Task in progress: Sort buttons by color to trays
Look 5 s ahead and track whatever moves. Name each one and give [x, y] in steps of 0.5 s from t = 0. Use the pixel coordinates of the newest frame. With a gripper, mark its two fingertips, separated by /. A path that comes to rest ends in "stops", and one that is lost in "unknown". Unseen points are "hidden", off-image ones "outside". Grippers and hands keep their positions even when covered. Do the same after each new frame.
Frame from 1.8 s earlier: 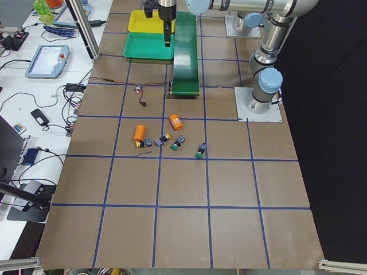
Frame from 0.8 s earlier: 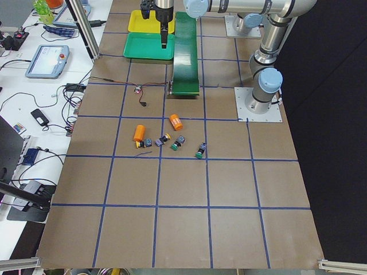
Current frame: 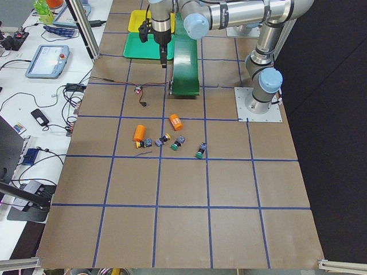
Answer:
robot's left gripper: [164, 86]/[164, 73] [172, 118]/[170, 105] [174, 126]/[173, 112] [176, 129]/[173, 115] [175, 128]/[172, 114] [175, 127]/[171, 114] [174, 128]/[170, 114] [175, 128]/[171, 115] stops

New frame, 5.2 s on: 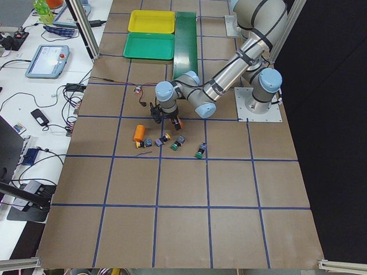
orange cylinder with white print: [177, 122] [177, 121] [179, 111] [183, 96] [186, 81] [185, 79] [184, 79] [183, 77] [183, 75] [183, 73] [184, 70]
robot's left gripper: [178, 128]/[172, 116] [179, 128]/[173, 116] [178, 118]/[174, 106] [179, 92]/[179, 80] [186, 85]/[187, 74] [186, 86]/[187, 74] [182, 82]/[182, 71] [174, 83]/[173, 71] [172, 106]/[172, 92] [171, 128]/[174, 113] [167, 144]/[174, 130]
robot's right gripper: outside outside outside outside outside outside outside [189, 13]/[189, 5] [190, 27]/[190, 19] [189, 27]/[188, 19] [187, 27]/[187, 19]

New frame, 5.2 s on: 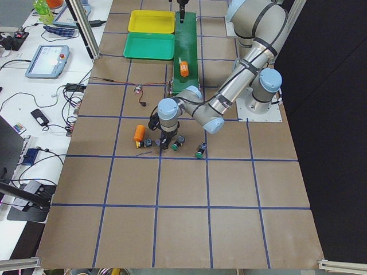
orange cylinder with white print: [184, 69] [184, 66] [184, 64] [184, 63] [184, 61] [184, 58] [184, 56] [184, 54] [184, 53] [184, 51] [185, 49]
green push button: [178, 143] [178, 143] [179, 143] [179, 143] [178, 143] [178, 143] [178, 143] [177, 136] [175, 126] [176, 110] [181, 88]
robot's left gripper: [167, 147]/[175, 134] [171, 148]/[179, 135] [174, 148]/[182, 134] [174, 149]/[182, 135] [174, 149]/[181, 135] [174, 148]/[182, 135] [174, 148]/[183, 136] [174, 147]/[181, 136] [173, 136]/[178, 124] [172, 109]/[175, 97] [180, 87]/[180, 76]
robot's right gripper: [183, 24]/[183, 16] [180, 20]/[180, 12] [181, 20]/[181, 13] [181, 20]/[181, 13] [181, 21]/[182, 13] [181, 21]/[182, 14] [184, 26]/[183, 18] [187, 27]/[183, 20] [189, 27]/[181, 21] [190, 25]/[179, 21] [188, 20]/[176, 17]

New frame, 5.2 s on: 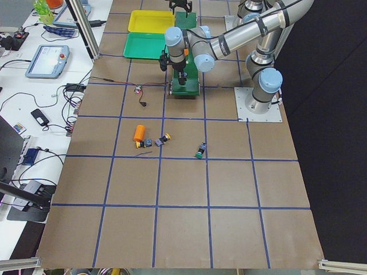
orange cylinder with white print: [185, 48] [185, 46] [185, 44] [185, 43] [185, 41] [185, 39] [185, 38] [186, 36] [186, 35] [186, 33] [186, 31]
green push button: [183, 78] [183, 79] [183, 79] hidden hidden hidden hidden [183, 70] [183, 68] [183, 66] [183, 64]
robot's left gripper: [183, 84]/[183, 73] [185, 83]/[184, 73] [183, 83]/[183, 71] [180, 87]/[179, 74] [182, 105]/[182, 92] [190, 133]/[193, 118] [192, 148]/[198, 134] [194, 153]/[201, 139] [194, 156]/[201, 142] [198, 155]/[203, 141] [200, 155]/[205, 141]
robot's right gripper: [187, 17]/[175, 14] [188, 15]/[176, 13] [191, 16]/[179, 15] [192, 17]/[180, 16] [192, 18]/[180, 17] [191, 17]/[179, 16] [191, 18]/[179, 17] [191, 19]/[179, 18] [191, 19]/[179, 18] [193, 21]/[181, 20] [196, 23]/[184, 23]

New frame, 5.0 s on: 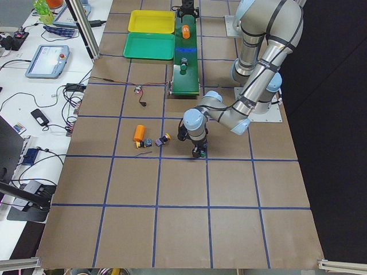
orange cylinder with white print: [186, 32] [186, 30] [186, 29] [186, 27] [186, 26] [186, 24] [186, 23] [186, 22] [186, 20] stops
green push button: [202, 150] [203, 150] [197, 138] [188, 120] [179, 101] [181, 91] [183, 81] [184, 78] [184, 78] [185, 77] [185, 74]
robot's left gripper: [199, 155]/[205, 141] [200, 156]/[206, 142] [197, 153]/[202, 141] [185, 134]/[189, 122] [178, 102]/[181, 90] [181, 86]/[183, 75] [184, 84]/[185, 73] [185, 85]/[186, 73] [178, 83]/[179, 71] [171, 98]/[173, 85] [166, 124]/[169, 109]

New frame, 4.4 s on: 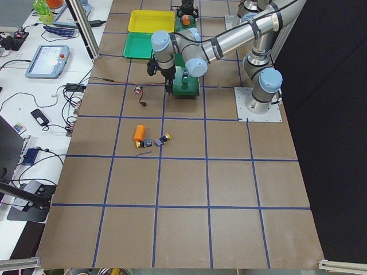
green push button: hidden hidden [183, 45] [183, 44] [183, 42] [184, 40] [184, 38] [184, 37] [184, 35] [184, 33] [184, 31]
green push button: [185, 77] [185, 75] [185, 73] [185, 71] [185, 69] [185, 67] [185, 65] [185, 63] [185, 61] [185, 60] hidden
yellow push button: [163, 140] [163, 140] [163, 140] [163, 140] [163, 140] [163, 140] [162, 140] [164, 135] [169, 124] [173, 110] [179, 92]
robot's left gripper: [172, 93]/[174, 80] [167, 118]/[170, 103] [164, 139]/[170, 124] [160, 142]/[170, 130] [157, 144]/[169, 133] [158, 146]/[169, 135] [159, 147]/[170, 136] [160, 144]/[169, 135] [169, 131]/[175, 120] [174, 110]/[176, 99] [180, 93]/[180, 83]

